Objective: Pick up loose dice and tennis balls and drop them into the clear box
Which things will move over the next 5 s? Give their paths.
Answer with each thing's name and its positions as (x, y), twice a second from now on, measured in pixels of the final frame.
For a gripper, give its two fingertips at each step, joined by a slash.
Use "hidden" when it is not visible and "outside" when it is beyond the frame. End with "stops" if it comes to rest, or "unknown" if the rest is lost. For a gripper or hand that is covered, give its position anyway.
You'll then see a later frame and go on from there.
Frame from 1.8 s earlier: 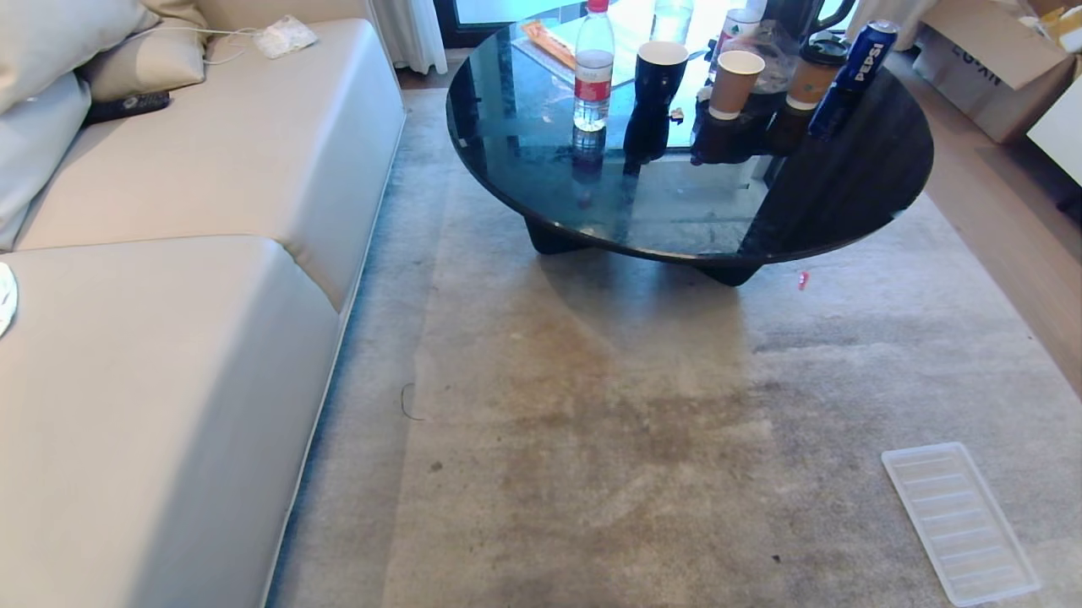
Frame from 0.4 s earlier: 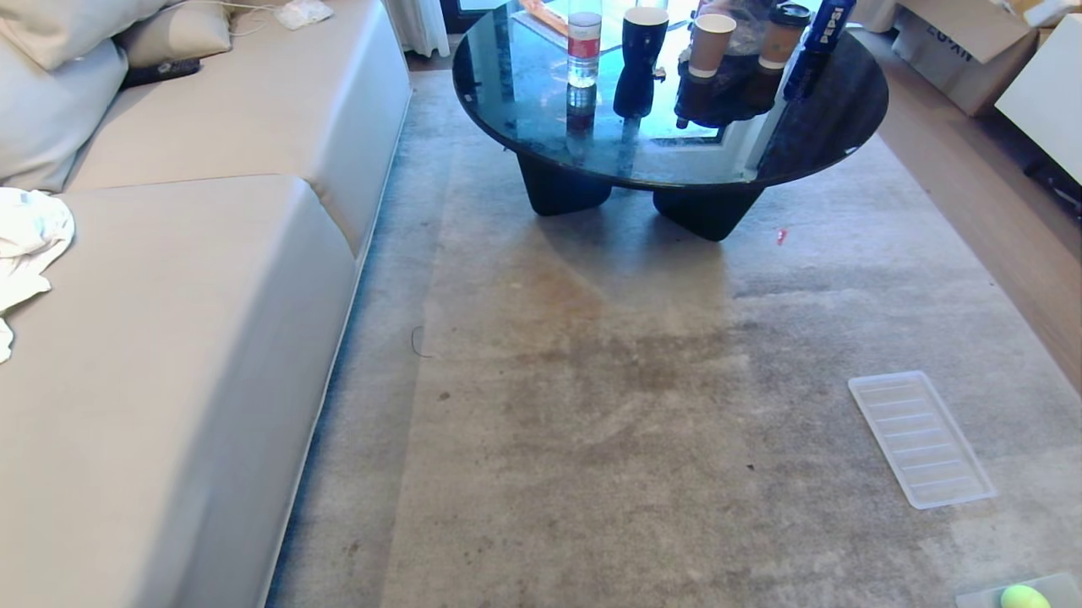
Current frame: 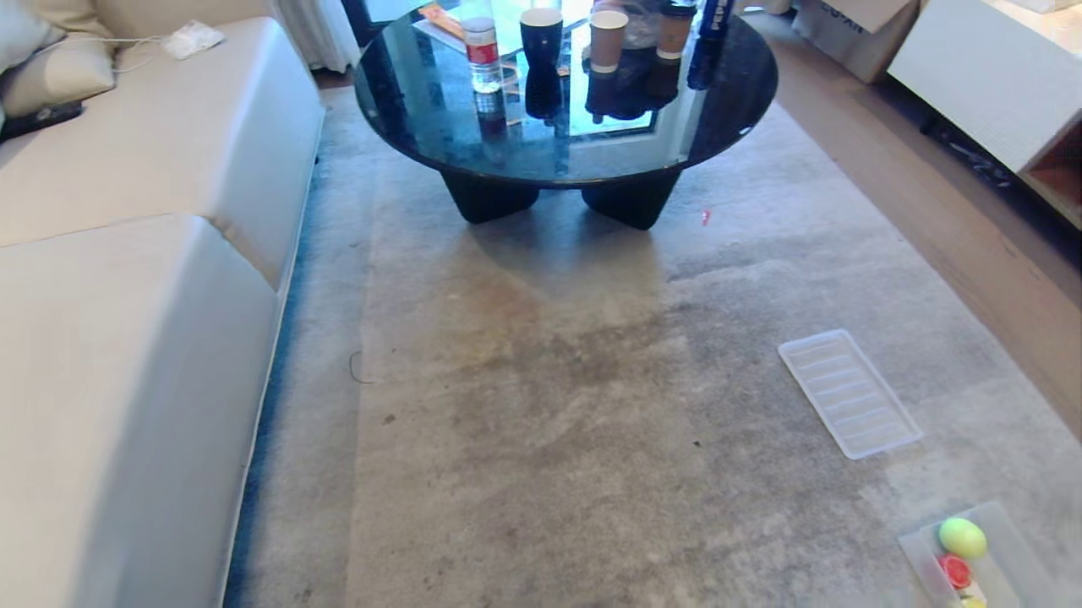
clear ribbed plastic lid: (849, 393) (730, 340) (620, 316) (557, 314) (544, 305) (543, 279) (542, 247) (541, 213) (540, 174) (538, 134) (538, 109)

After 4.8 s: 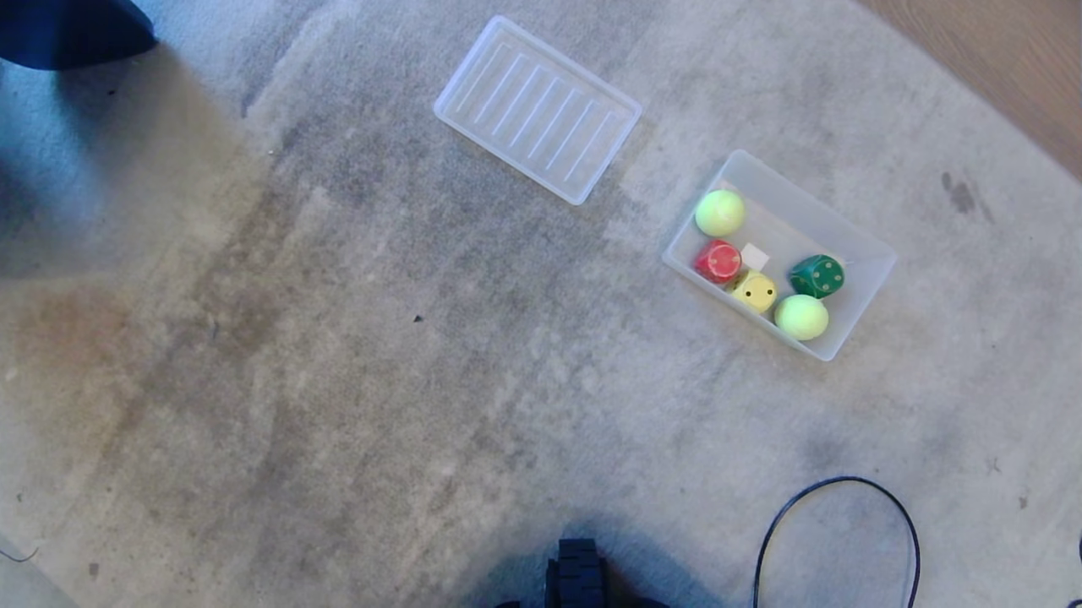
beige die with black dots: hidden hidden hidden hidden (847, 258) (768, 222) stops
robot's right gripper: outside outside outside (928, 391)/(974, 399) (817, 270)/(849, 280) (788, 264)/(830, 276) (838, 274)/(883, 289) (969, 386)/(970, 386) outside outside outside

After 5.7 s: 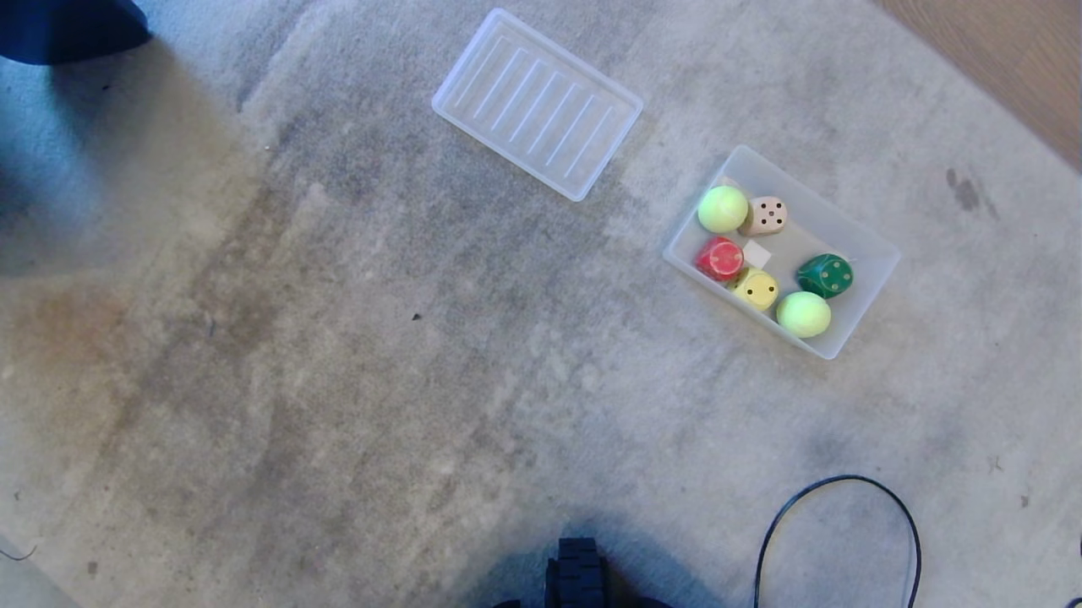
beige die with black dots: (766, 215) (766, 215) (764, 217) (749, 236) (732, 259) (718, 286) (707, 312) (697, 338) (689, 363) (684, 388) (681, 414)
clear ribbed plastic lid: (538, 103) (538, 103) (538, 107) (539, 136) (540, 172) (541, 209) (541, 243) (542, 275) (543, 305) (545, 334) (546, 362)

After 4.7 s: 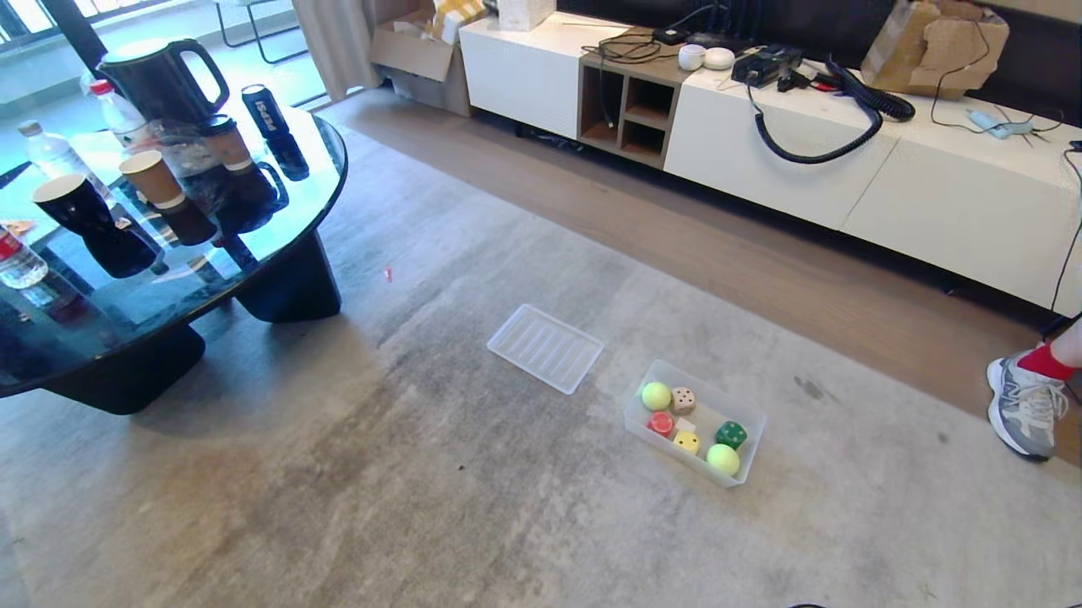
beige die with black dots: (681, 400) (679, 426) (677, 448) (676, 457) (686, 461) (759, 490) (834, 526) (860, 543) (875, 567) (896, 600) hidden
clear ribbed plastic lid: (546, 348) (546, 376) (547, 400) (548, 410) (557, 410) (624, 416) (691, 426) (713, 433) (721, 449) (736, 484) (750, 520)

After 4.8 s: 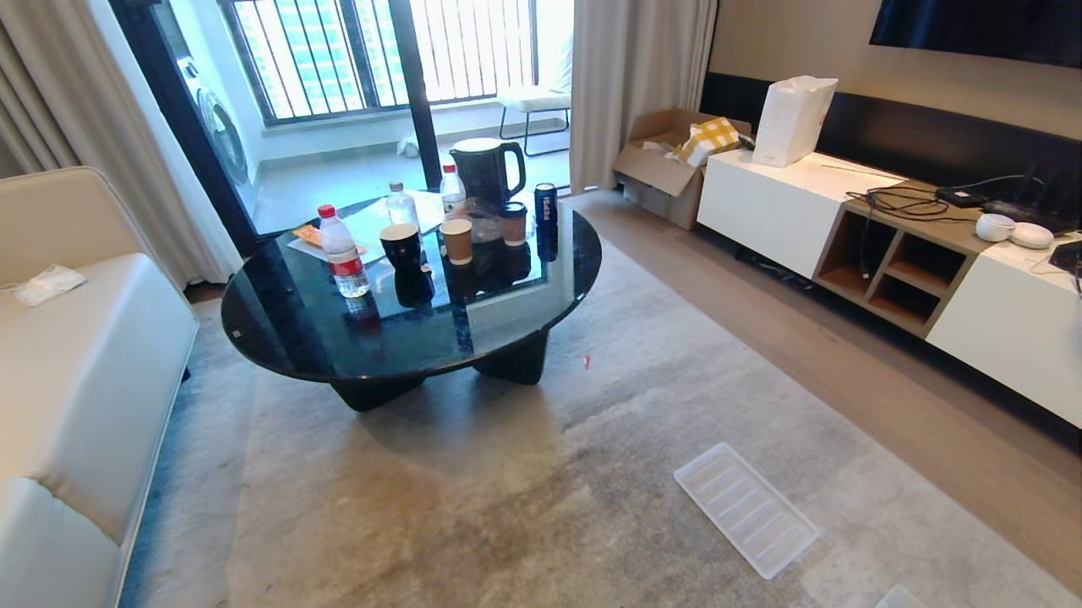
beige die with black dots: hidden hidden hidden hidden hidden hidden hidden (956, 587) (964, 568) (976, 555) (989, 542)
clear ribbed plastic lid: (746, 508) (756, 535) (756, 524) (758, 498) (762, 475) (769, 452) (776, 430) (783, 407) (795, 386) (812, 366) (829, 345)

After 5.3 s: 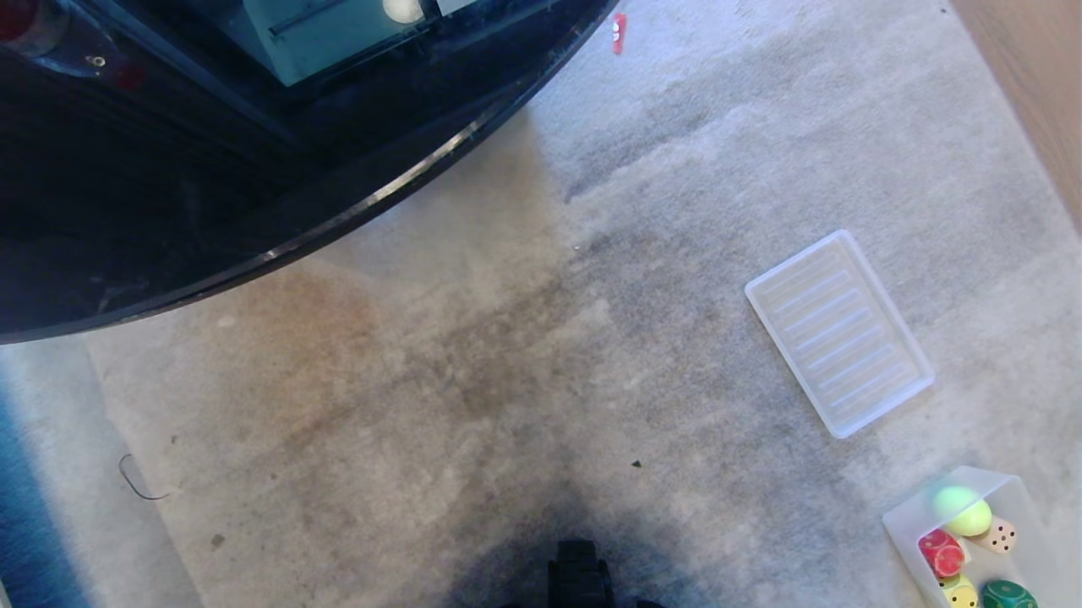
clear ribbed plastic lid: (839, 334) (862, 314) (865, 311) (866, 311) (866, 311) (866, 311) (866, 311) (866, 311) (866, 311) (871, 316) (884, 328)
robot's right gripper: outside outside outside outside (1054, 463)/(1056, 464) (977, 375)/(979, 376) (951, 392)/(981, 422) (925, 384)/(954, 439) (902, 385)/(929, 445) (906, 400)/(923, 440) (911, 419)/(912, 420)

